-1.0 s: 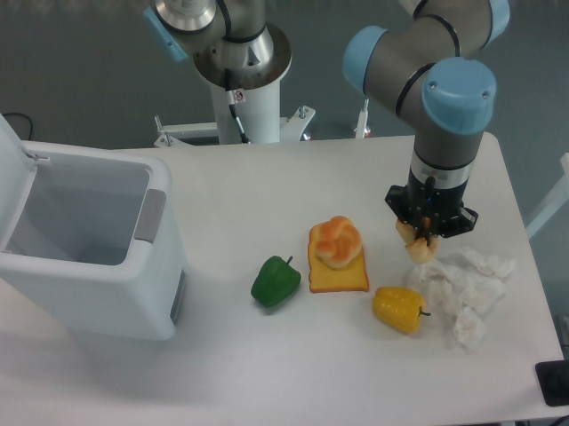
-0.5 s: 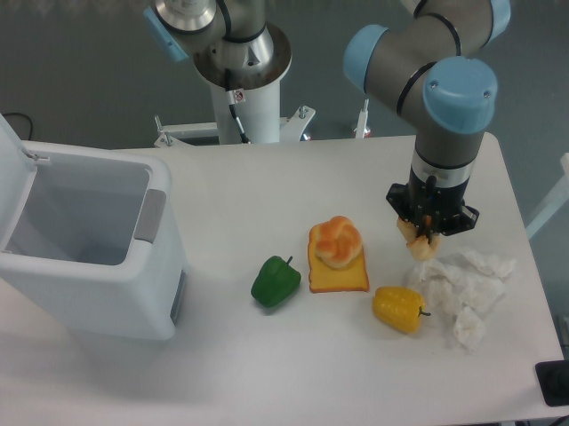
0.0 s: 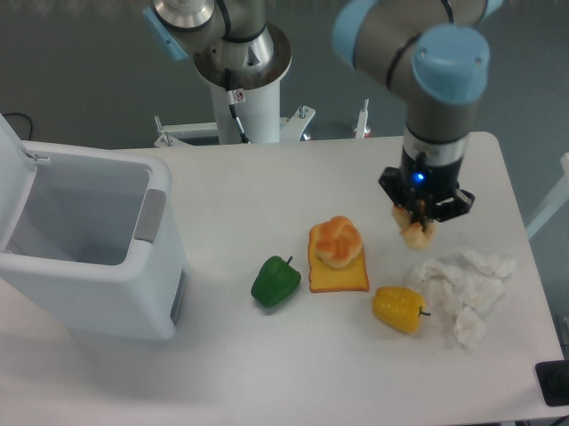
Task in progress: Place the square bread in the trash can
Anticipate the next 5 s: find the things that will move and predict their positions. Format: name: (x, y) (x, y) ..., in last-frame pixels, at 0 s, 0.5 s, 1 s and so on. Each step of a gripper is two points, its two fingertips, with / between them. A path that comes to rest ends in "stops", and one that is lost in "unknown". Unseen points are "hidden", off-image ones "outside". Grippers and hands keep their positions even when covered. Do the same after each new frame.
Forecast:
small golden square bread: (414, 228) (341, 214) (223, 197) (135, 188) (97, 216) (89, 219) (85, 212) (101, 217) (108, 267) (136, 260) hidden
gripper: (432, 230)/(424, 227) (346, 217)/(338, 213) (227, 196)/(218, 192) (137, 181)/(126, 176) (101, 227)/(70, 210) (100, 223)/(40, 188) (96, 215)/(39, 180) (103, 222)/(47, 186) (147, 229)/(89, 196) (149, 228)/(91, 196) (222, 219)/(164, 191)

